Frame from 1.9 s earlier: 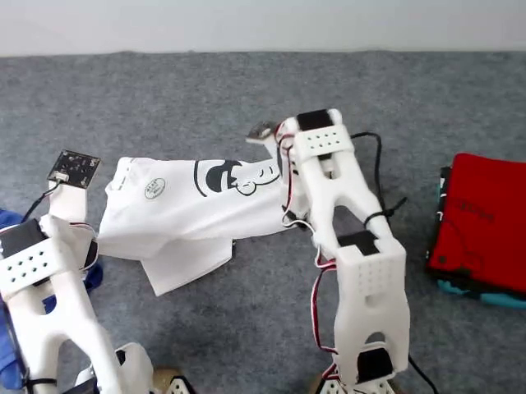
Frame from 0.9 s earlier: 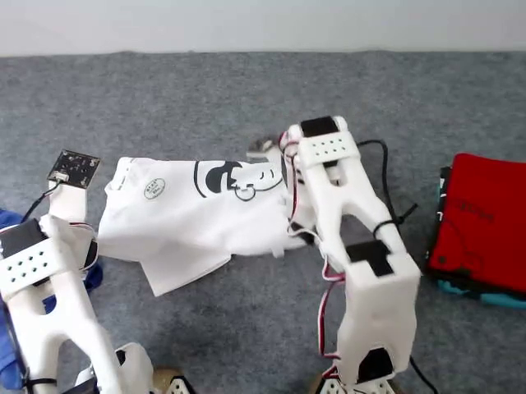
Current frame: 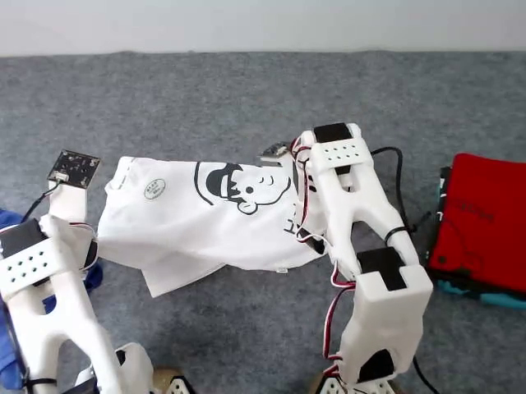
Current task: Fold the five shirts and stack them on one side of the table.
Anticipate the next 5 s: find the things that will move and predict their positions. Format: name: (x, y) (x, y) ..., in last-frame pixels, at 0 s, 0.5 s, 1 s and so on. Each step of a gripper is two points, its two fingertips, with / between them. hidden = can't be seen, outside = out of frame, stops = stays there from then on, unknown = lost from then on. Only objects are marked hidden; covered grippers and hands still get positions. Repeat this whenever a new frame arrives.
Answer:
white printed T-shirt: (225, 220) (226, 222) (225, 219) (224, 217) (224, 217) (224, 218) (224, 218) (224, 218) (226, 205) (227, 188) (234, 184)
right gripper: (321, 254)/(325, 250) (317, 278)/(323, 274) (311, 239)/(316, 235) (308, 217)/(320, 207) (301, 248)/(317, 235) (285, 257)/(301, 244) (290, 251)/(300, 242) (298, 250)/(304, 245) (357, 215)/(364, 211) (429, 171)/(437, 167) (478, 139)/(487, 136)

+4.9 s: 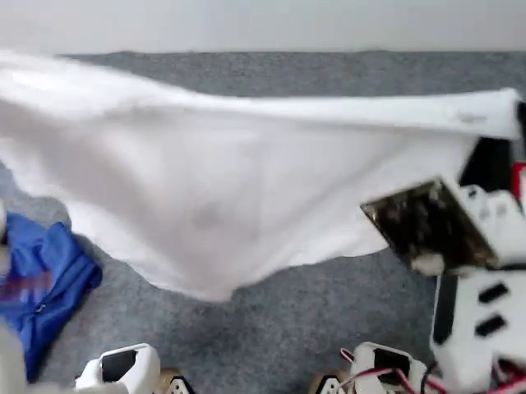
white printed T-shirt: (228, 175) (254, 221) (279, 268) (287, 285) stops
left gripper: outside outside (64, 115)/(72, 117) (141, 128)/(152, 133) (238, 168)/(256, 180) (248, 184)/(271, 199) (244, 200)/(252, 205) (229, 212)/(244, 222) (225, 200)/(246, 214) (222, 187)/(241, 197) (223, 196)/(233, 202)
right gripper: (487, 135)/(496, 132) (444, 153)/(452, 149) (402, 171)/(408, 167) (389, 191)/(394, 186) (404, 217)/(408, 212) stops

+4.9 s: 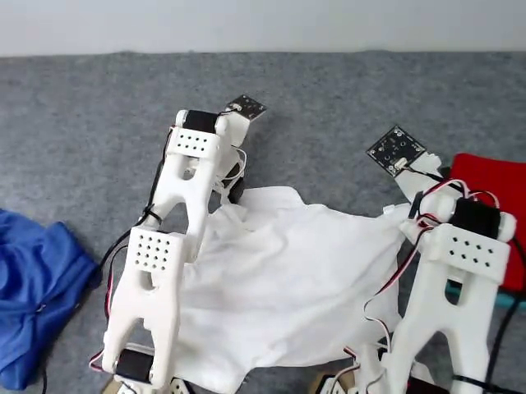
white printed T-shirt: (286, 289) (283, 278) (265, 235) (248, 197) (249, 207) (249, 218) (250, 232) (251, 245) (251, 251) stops
left gripper: (222, 197)/(233, 204) (210, 174)/(216, 177) (150, 83)/(156, 87) (147, 45)/(153, 48) (152, 73)/(157, 76) (156, 101)/(162, 105) (157, 153)/(163, 157) (148, 229)/(154, 232) (145, 280)/(150, 285) (154, 288)/(159, 293) (155, 289)/(161, 296)
right gripper: (404, 217)/(409, 212) (402, 208)/(407, 203) (389, 162)/(394, 157) (374, 126)/(379, 121) (369, 136)/(374, 132) (363, 147)/(368, 143) (372, 165)/(376, 160) (382, 188)/(386, 183) (385, 213)/(388, 208) (383, 239)/(386, 234) (382, 254)/(387, 247)

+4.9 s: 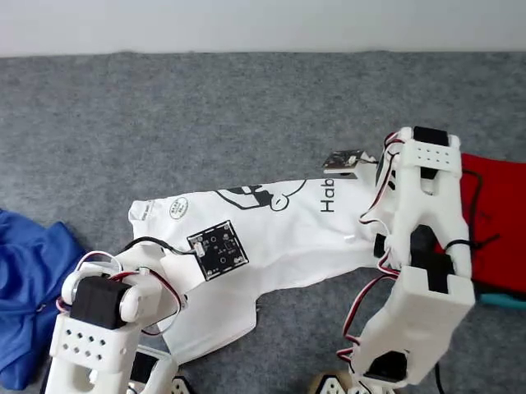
white printed T-shirt: (251, 253) (252, 254) (252, 254) (252, 254) (252, 254) (252, 254) (264, 245) stops
left gripper: (155, 289)/(159, 294) (158, 287)/(167, 305) (150, 282)/(163, 304) (128, 276)/(143, 293) (102, 269)/(119, 280) (77, 263)/(95, 267) (68, 264)/(84, 267) (61, 266)/(78, 268) (34, 288)/(48, 289) (30, 299)/(44, 300) (30, 299)/(45, 300)
right gripper: (381, 254)/(385, 249) (386, 257)/(394, 240) (388, 253)/(398, 234) (376, 235)/(388, 218) (361, 215)/(375, 201) (345, 194)/(362, 184) (353, 187)/(362, 182) (337, 183)/(350, 174) (301, 217)/(313, 205) (251, 274)/(256, 261) (237, 285)/(241, 274)

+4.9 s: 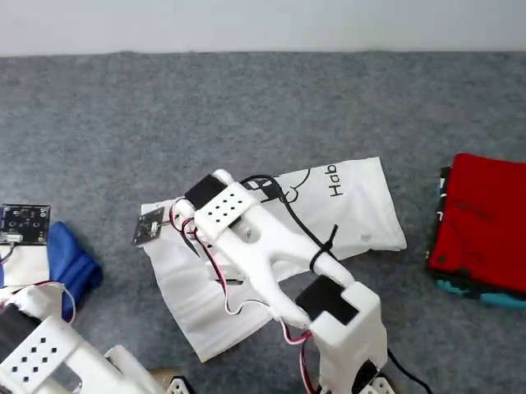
right gripper: (237, 284)/(241, 273) (240, 281)/(244, 270) (247, 251)/(252, 240) (256, 247)/(261, 237) (231, 237)/(235, 227) (190, 256)/(193, 246) (169, 258)/(170, 248) (173, 255)/(175, 245) (184, 251)/(187, 241) (194, 246)/(197, 237) (206, 266)/(209, 255)

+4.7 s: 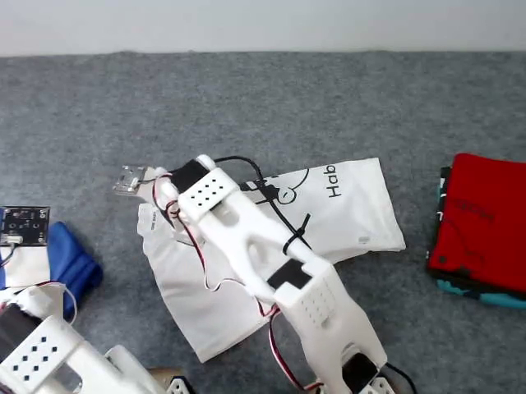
left gripper: (30, 300)/(44, 300) (17, 303)/(31, 302) stops
right gripper: (197, 245)/(201, 235) (211, 280)/(215, 269) (218, 306)/(221, 294) (220, 327)/(221, 314) (222, 347)/(222, 334) (221, 327)/(221, 317) (219, 297)/(221, 290) (224, 269)/(227, 262) (224, 257)/(228, 244) (211, 262)/(215, 247) (194, 265)/(197, 251)

